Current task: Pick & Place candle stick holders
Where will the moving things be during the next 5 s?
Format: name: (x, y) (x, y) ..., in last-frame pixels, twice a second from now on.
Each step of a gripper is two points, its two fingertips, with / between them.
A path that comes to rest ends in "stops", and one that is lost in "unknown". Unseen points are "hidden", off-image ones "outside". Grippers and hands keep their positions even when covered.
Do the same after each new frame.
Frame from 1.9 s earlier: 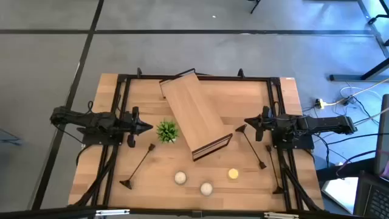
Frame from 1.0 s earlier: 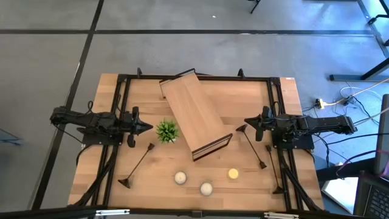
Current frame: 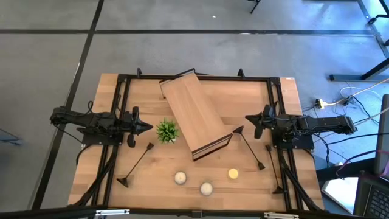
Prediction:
robot's left gripper: (153, 128)/(153, 128) (153, 128)/(153, 128) (153, 128)/(153, 128) (153, 128)/(153, 128) (152, 120)/(152, 120) (136, 107)/(136, 107) (129, 98)/(129, 98) (124, 93)/(124, 93) (131, 89)/(131, 89) (135, 96)/(135, 96) (144, 103)/(141, 106)
robot's right gripper: (246, 116)/(246, 116) (245, 114)/(245, 114) (248, 106)/(248, 106) (252, 101)/(252, 101) (253, 100)/(253, 100) (253, 100)/(253, 100) (275, 93)/(275, 93) (252, 100)/(252, 100) (229, 104)/(229, 104) stops

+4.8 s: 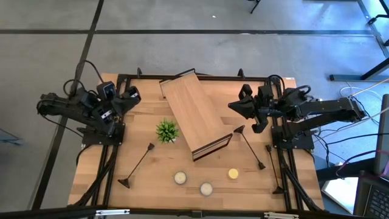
robot's left gripper: (139, 101)/(138, 102) (158, 104)/(158, 106) (161, 104)/(161, 104) (165, 104)/(165, 104) (166, 98)/(166, 98) (178, 90)/(178, 90) (180, 89)/(180, 89) (177, 88)/(177, 88) (170, 91)/(170, 91) (160, 105)/(160, 106) (149, 124)/(149, 125)
robot's right gripper: (228, 105)/(228, 105) (222, 111)/(222, 110) (232, 120)/(233, 120) (231, 125)/(232, 125) (226, 127)/(226, 127) (225, 131)/(225, 131) (220, 133)/(220, 133) (227, 136)/(227, 136) (231, 141)/(231, 141) (230, 142)/(230, 142) (221, 121)/(221, 120)

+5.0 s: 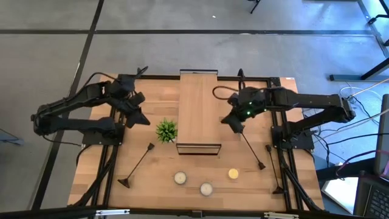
robot's left gripper: (149, 124)/(149, 125) (148, 129)/(149, 130) (145, 136)/(146, 138) (153, 144)/(154, 145) (154, 137)/(156, 138) (157, 132)/(160, 133) (161, 133)/(164, 134) (166, 136)/(169, 137) (165, 134)/(168, 135) (166, 134)/(167, 135) (163, 137)/(163, 137)
robot's right gripper: (221, 121)/(221, 120) (213, 111)/(215, 105) (212, 110)/(216, 102) stops

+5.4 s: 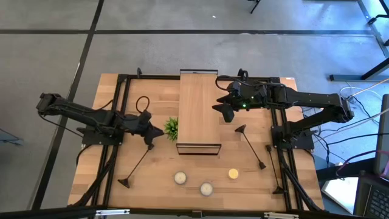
robot's left gripper: (163, 131)/(165, 134) (165, 124)/(166, 127) (168, 125)/(169, 129) (171, 127)/(172, 130) (171, 122)/(172, 126) (161, 125)/(163, 127) (160, 125)/(162, 128) (162, 137)/(163, 141) (167, 145)/(168, 150) (170, 138)/(173, 143) (172, 132)/(175, 136)

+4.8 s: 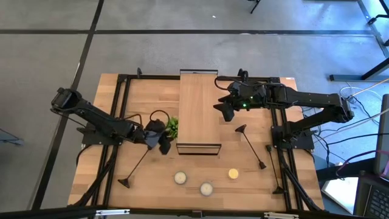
small green potted plant: (174, 128) (174, 125) (171, 123) (168, 122) (166, 120) stops
robot's left gripper: (172, 134)/(174, 138) (172, 131)/(174, 133) (171, 128)/(171, 128) (163, 124)/(163, 124) (160, 125)/(160, 125) (156, 122)/(159, 125) (154, 129)/(156, 131) (153, 146)/(154, 149) (157, 142)/(158, 146) (161, 129)/(161, 133) (162, 129)/(163, 132)

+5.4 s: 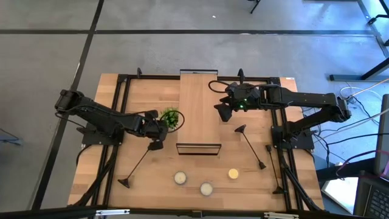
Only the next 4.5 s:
small green potted plant: (170, 119) (170, 119) (171, 118) (172, 116) (172, 114) (171, 112) (164, 107) (172, 97) (187, 94) (193, 94)
robot's left gripper: (162, 128)/(163, 132) (163, 125)/(163, 129) (167, 123)/(167, 127) (168, 120)/(168, 124) (170, 122)/(169, 126) (171, 124)/(170, 125) (163, 117)/(163, 118) (172, 109)/(172, 109) (188, 109)/(188, 109) (191, 106)/(191, 107)
robot's right gripper: (214, 107)/(220, 101) (214, 107)/(220, 101) (214, 106)/(220, 101) (214, 107)/(220, 101) (214, 106)/(220, 101) (214, 106)/(220, 101) (214, 106)/(220, 101) (220, 109)/(227, 104) (242, 117)/(250, 111) (240, 113)/(246, 106)

